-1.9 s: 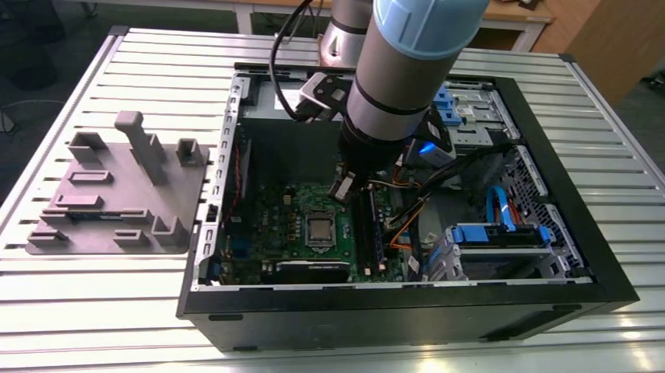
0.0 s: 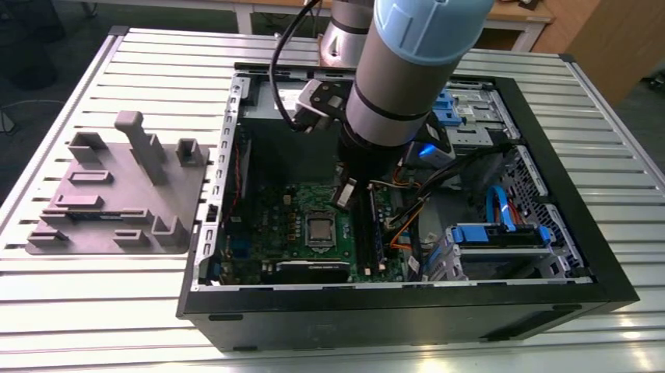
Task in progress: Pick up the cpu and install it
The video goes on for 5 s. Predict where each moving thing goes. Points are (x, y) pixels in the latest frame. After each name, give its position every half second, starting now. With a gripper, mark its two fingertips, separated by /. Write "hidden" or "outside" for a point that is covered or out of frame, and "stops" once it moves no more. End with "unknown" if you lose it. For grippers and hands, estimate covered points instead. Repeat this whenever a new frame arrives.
gripper: (350, 204)/(350, 204) (350, 204)/(350, 204) (350, 204)/(350, 204) (350, 204)/(350, 205) (349, 205)/(349, 205) (348, 207)/(348, 207) (348, 208)/(348, 209) (347, 210)/(347, 210) (347, 214)/(347, 214) (347, 217)/(347, 217) (346, 220)/(346, 220)

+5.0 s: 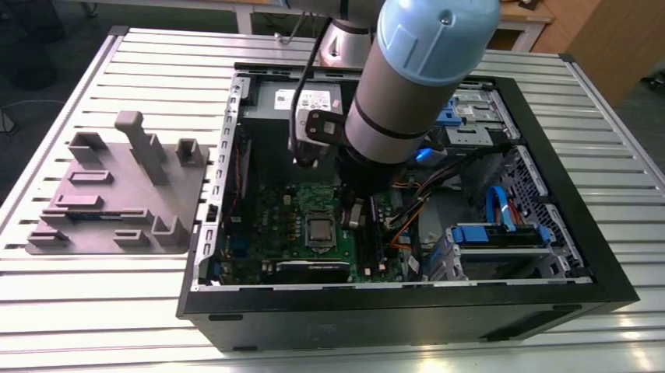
gripper: (346, 220)/(346, 220) (346, 224)/(346, 224) (346, 228)/(346, 228) (346, 232)/(346, 233) (345, 237)/(345, 237) (345, 241)/(345, 241) stops

